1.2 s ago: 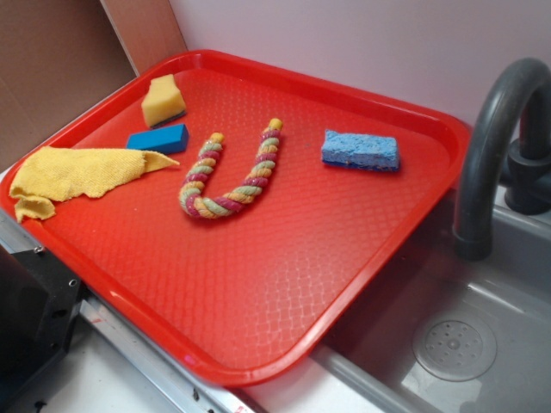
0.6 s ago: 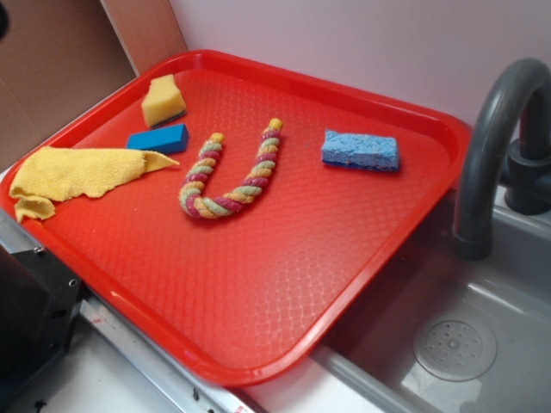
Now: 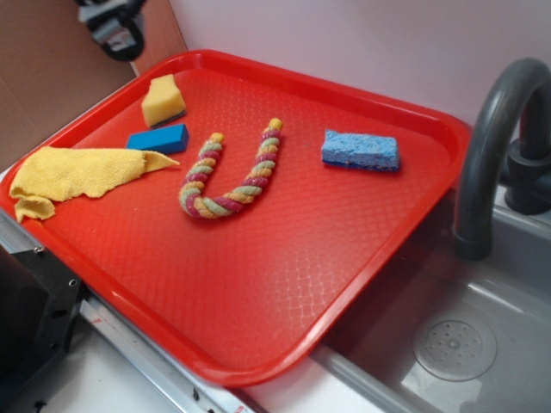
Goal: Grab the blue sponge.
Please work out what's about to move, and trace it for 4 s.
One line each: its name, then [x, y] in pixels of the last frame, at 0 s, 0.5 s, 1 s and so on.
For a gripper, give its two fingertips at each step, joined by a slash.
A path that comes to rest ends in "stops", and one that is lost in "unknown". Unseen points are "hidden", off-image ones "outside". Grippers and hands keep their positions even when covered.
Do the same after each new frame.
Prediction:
light blue sponge: [360, 151] [360, 151] [360, 151] [360, 151] [361, 151] [353, 141] [308, 94] [263, 48] [218, 1]
robot's right gripper: [142, 0]/[145, 43] [226, 23]/[232, 67] [296, 72]/[295, 113] [328, 104]/[322, 145] [339, 134]/[327, 171] [352, 139]/[335, 175] [356, 151]/[339, 174] [325, 144]/[311, 167] [182, 8]/[186, 25]

